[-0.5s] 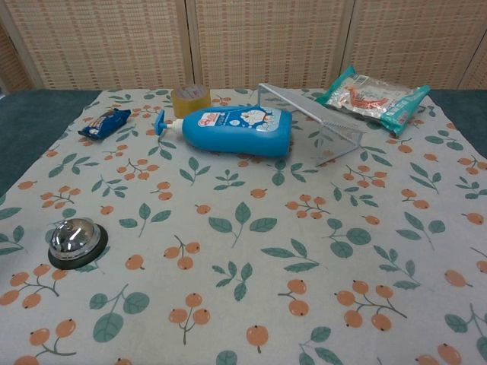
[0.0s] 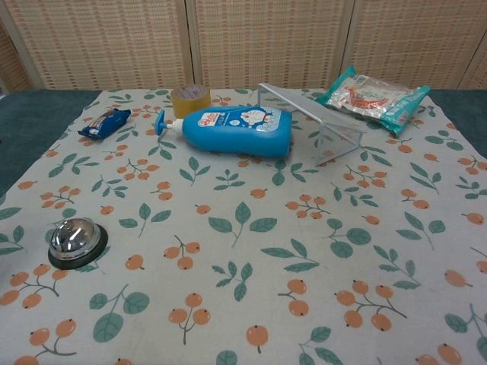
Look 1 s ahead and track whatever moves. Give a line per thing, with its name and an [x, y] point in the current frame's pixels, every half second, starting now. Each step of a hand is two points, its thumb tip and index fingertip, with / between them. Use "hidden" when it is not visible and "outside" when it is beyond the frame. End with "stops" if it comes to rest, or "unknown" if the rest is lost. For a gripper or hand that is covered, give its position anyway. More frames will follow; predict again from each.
black and silver five-fingered robot hand: outside [2, 192]/[62, 161] [59, 251]/[116, 215]

